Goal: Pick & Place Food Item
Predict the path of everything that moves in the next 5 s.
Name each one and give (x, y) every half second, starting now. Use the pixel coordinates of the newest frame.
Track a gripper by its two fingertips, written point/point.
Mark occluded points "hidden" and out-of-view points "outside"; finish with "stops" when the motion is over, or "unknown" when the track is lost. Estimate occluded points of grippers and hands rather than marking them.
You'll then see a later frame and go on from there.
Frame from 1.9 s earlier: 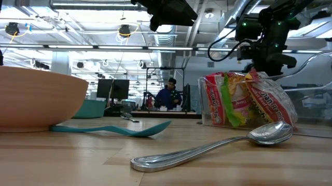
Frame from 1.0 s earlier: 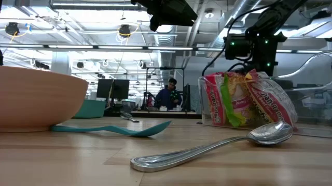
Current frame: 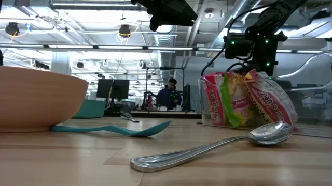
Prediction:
yellow ramen packet: hidden hidden hidden (246, 70) (246, 56) (256, 33) (269, 26) (283, 29) (296, 33) (303, 40) (299, 36)
robot's right gripper: (255, 111)/(254, 111) (252, 105)/(252, 105) (244, 80)/(244, 80) (240, 55)/(240, 55) (243, 37)/(243, 37) (251, 11)/(251, 11) outside outside (294, 4)/(294, 4) (294, 15)/(294, 15) (286, 5)/(286, 5)

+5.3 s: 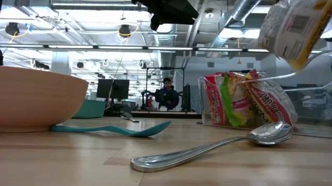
yellow ramen packet: (294, 28) (297, 41) (294, 56) (297, 67) (304, 79) (306, 85) (307, 88) (309, 90) stops
robot's left gripper: (194, 22)/(197, 17) (194, 22)/(197, 17) (194, 22)/(197, 17) (194, 22)/(197, 17) (195, 21)/(198, 15) (198, 15)/(201, 9) (199, 11)/(203, 4) stops
robot's right gripper: (282, 2)/(282, 2) (285, 11)/(285, 11) (275, 31)/(275, 31) (281, 35)/(281, 35) (283, 49)/(283, 49) (280, 55)/(280, 55) (276, 52)/(279, 56) (270, 42)/(274, 50) (262, 21)/(262, 31) outside outside

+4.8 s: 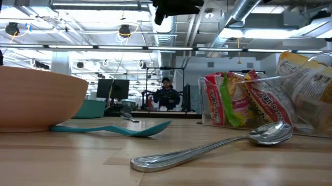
robot's left gripper: (199, 11)/(203, 5) (202, 3)/outside (190, 28)/(194, 23) (145, 54)/(150, 53) (139, 64)/(139, 64) (165, 49)/(165, 49) (166, 50)/(166, 50) (146, 61)/(146, 61) (141, 66)/(141, 66) (127, 77)/(127, 77) (133, 77)/(133, 77)

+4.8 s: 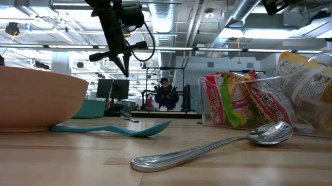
robot's left gripper: (127, 77)/(127, 77) (139, 89)/(139, 89) (137, 106)/(137, 106) (131, 112)/(131, 112) (130, 111)/(132, 111) (126, 112)/(135, 111) (126, 114)/(134, 113) (126, 120)/(133, 119) (125, 120)/(128, 120) stops

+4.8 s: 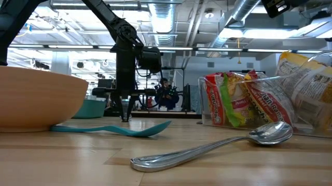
metal spoon: (126, 118) (126, 118) (126, 118) (126, 118) (126, 118) (128, 109) (133, 75) (123, 57) (106, 59) (98, 71) (94, 88)
robot's left gripper: (123, 120)/(127, 120) (124, 119)/(125, 119) (124, 119)/(125, 119) (124, 119)/(125, 119) (124, 119)/(125, 119) (127, 113)/(128, 113) (137, 75)/(137, 75) (129, 53)/(129, 53) (103, 60)/(104, 60) (99, 68)/(100, 68) (93, 89)/(94, 89)

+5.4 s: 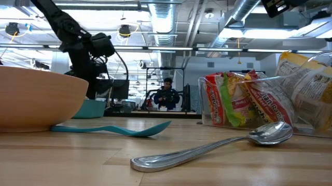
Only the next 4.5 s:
robot's left gripper: (93, 98)/(93, 98) (90, 102)/(91, 102) (90, 102)/(92, 102) (94, 102)/(96, 102) (120, 65)/(120, 65) (127, 21)/(127, 20) (130, 10)/(130, 9) outside outside (169, 4)/(169, 3)

